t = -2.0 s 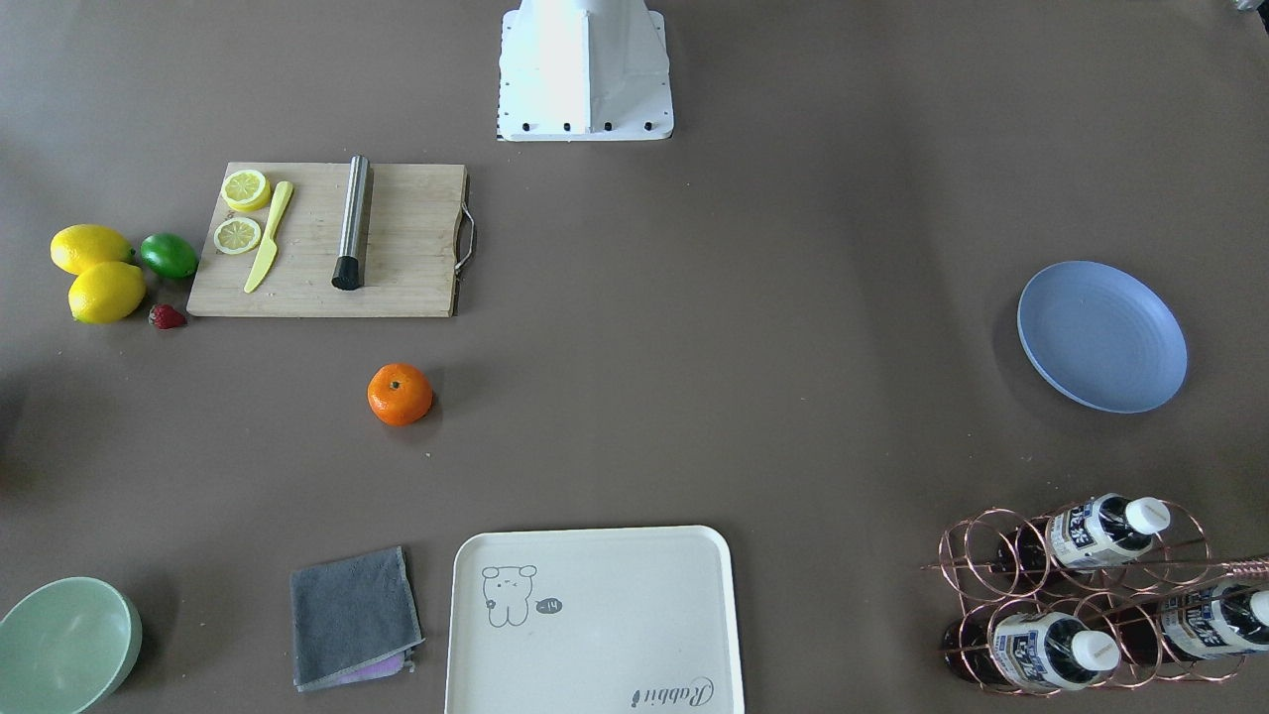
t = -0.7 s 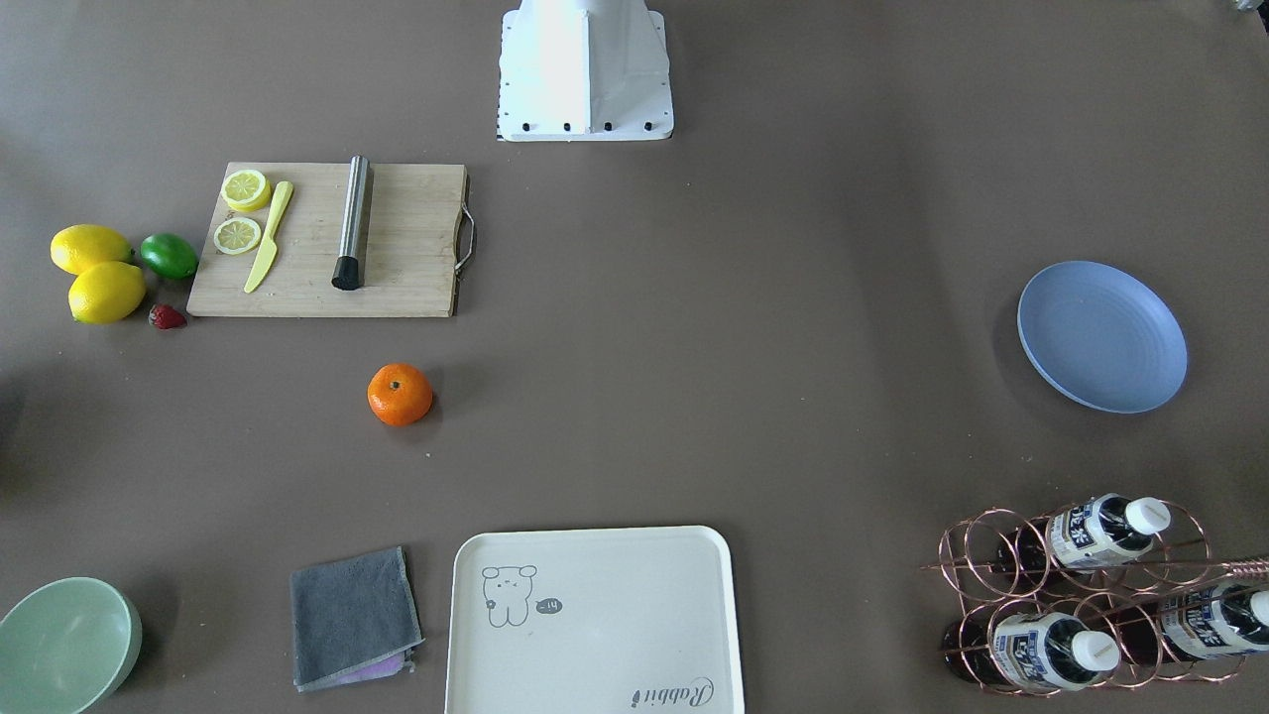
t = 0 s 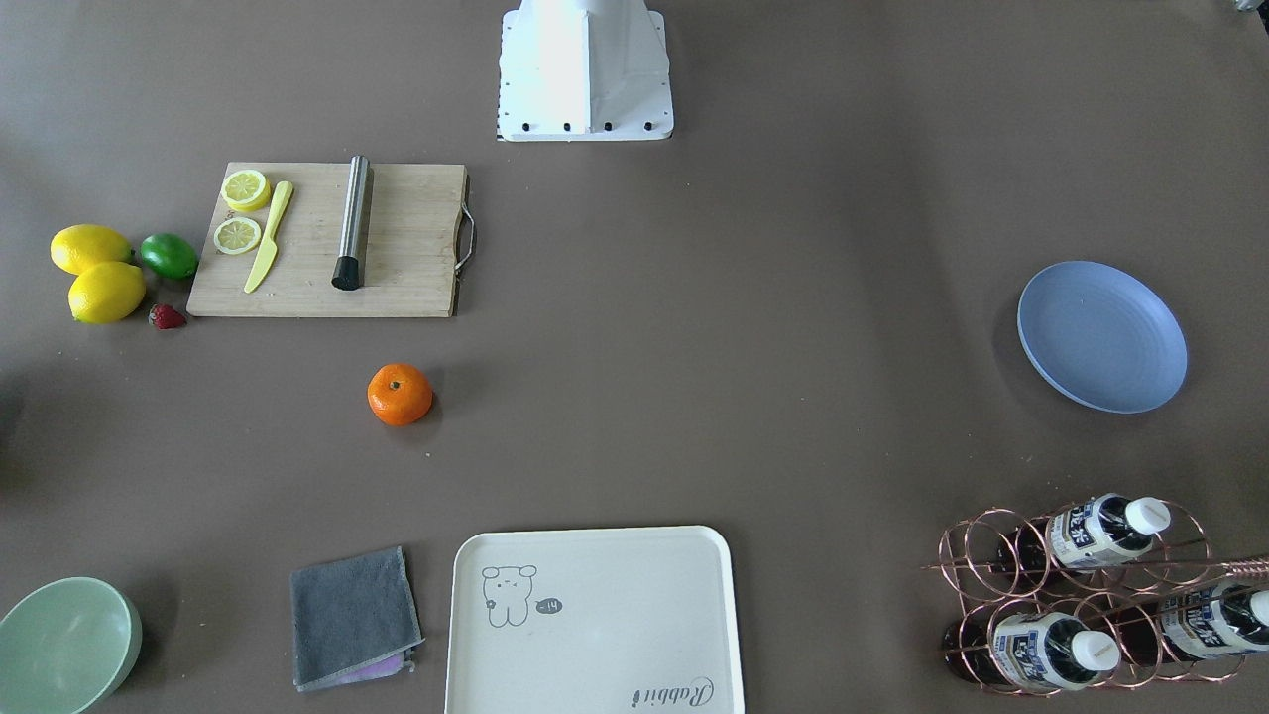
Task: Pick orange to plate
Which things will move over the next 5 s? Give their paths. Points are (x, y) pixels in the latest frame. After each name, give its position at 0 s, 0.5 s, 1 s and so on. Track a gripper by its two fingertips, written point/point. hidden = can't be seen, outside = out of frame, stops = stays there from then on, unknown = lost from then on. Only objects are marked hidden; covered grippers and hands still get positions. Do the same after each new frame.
blue plate: (1103, 337) (1103, 337) (1103, 337) (1103, 337) (1103, 337) (1103, 337) (1103, 337) (1103, 337) (1098, 337) (1091, 337) (987, 339)
robot's left gripper: outside outside outside outside outside outside outside/(1222, 293) (1228, 328)/(1168, 321) (1199, 340)/(1142, 333) (1157, 347)/(1136, 345) (1106, 350)/(1103, 349)

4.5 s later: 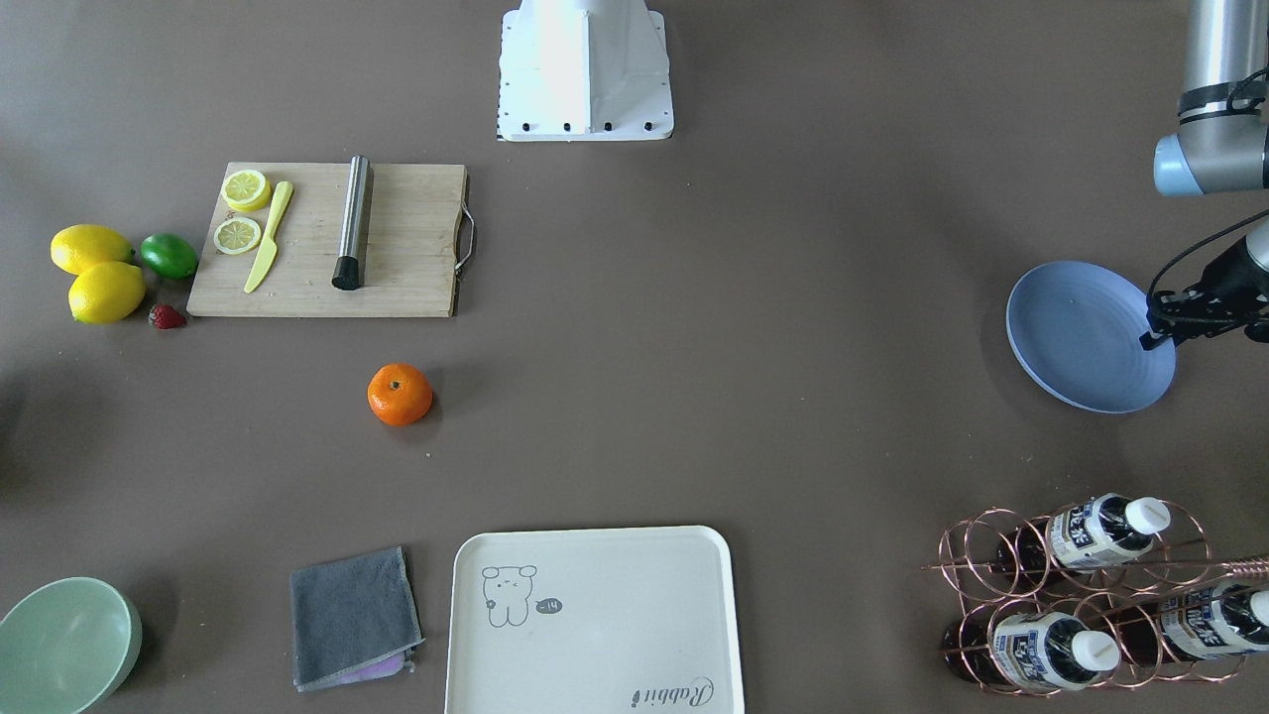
orange: (400, 395) (400, 395) (400, 395) (400, 395) (400, 395) (402, 395) (422, 389) (479, 360) (536, 331) (578, 310) (584, 311)
blue plate: (1091, 337) (987, 339) (879, 340) (735, 331) (631, 323) (594, 319) stops
robot's left gripper: (1157, 347)/(1136, 345) (1106, 350)/(1103, 349) (956, 326)/(953, 326) (770, 302)/(768, 302) (680, 302)/(677, 302) (667, 296)/(664, 296) (664, 294)/(658, 295) (685, 286)/(637, 293) (723, 292)/(669, 299) (736, 295)/(682, 301) (735, 295)/(680, 301)
robot's right gripper: outside outside (149, 290)/(63, 320) (365, 289)/(288, 311) (427, 325)/(355, 342) (442, 370)/(372, 386) (443, 388)/(380, 402) (483, 370)/(427, 382) (589, 308)/(535, 317) (610, 309)/(559, 316) (622, 306)/(557, 316)

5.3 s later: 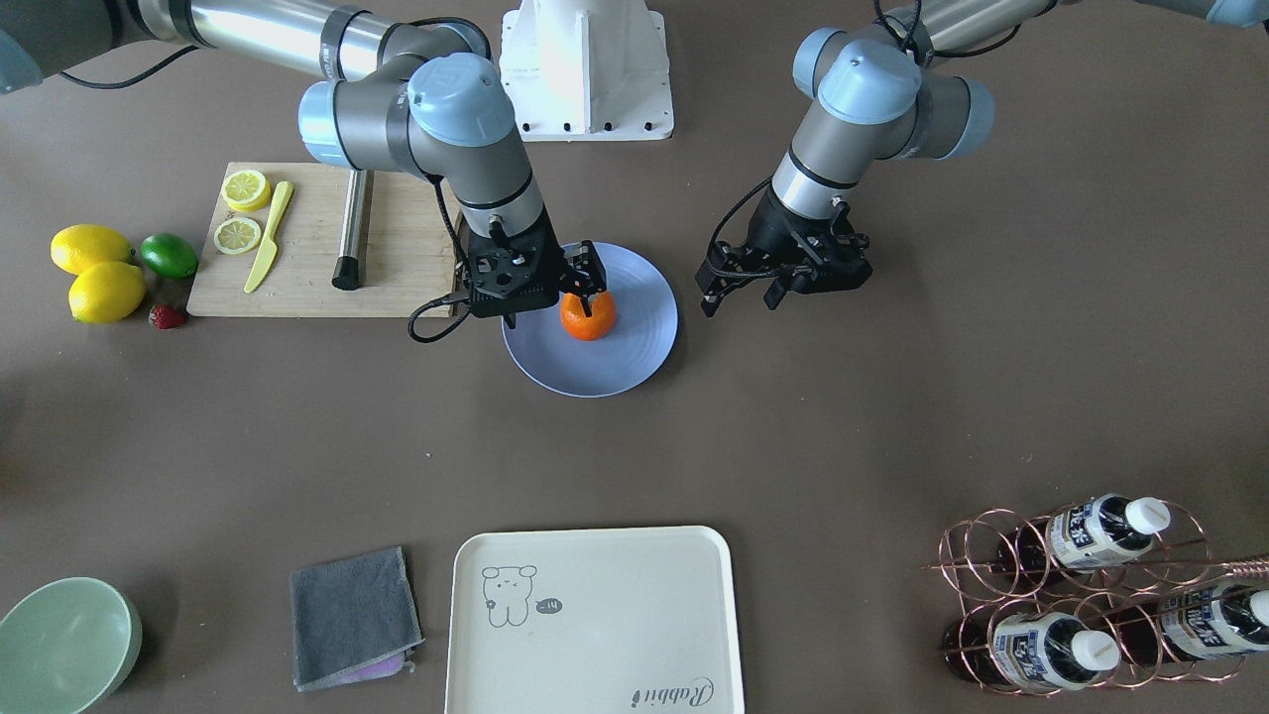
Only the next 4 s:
robot's left gripper: (760, 305)/(703, 311) (907, 333)/(842, 334) (1153, 320)/(1082, 307) outside/(1266, 251) outside outside outside outside outside
robot's right gripper: (589, 312)/(520, 322) (383, 306)/(306, 323) (74, 307)/outside outside outside outside stops

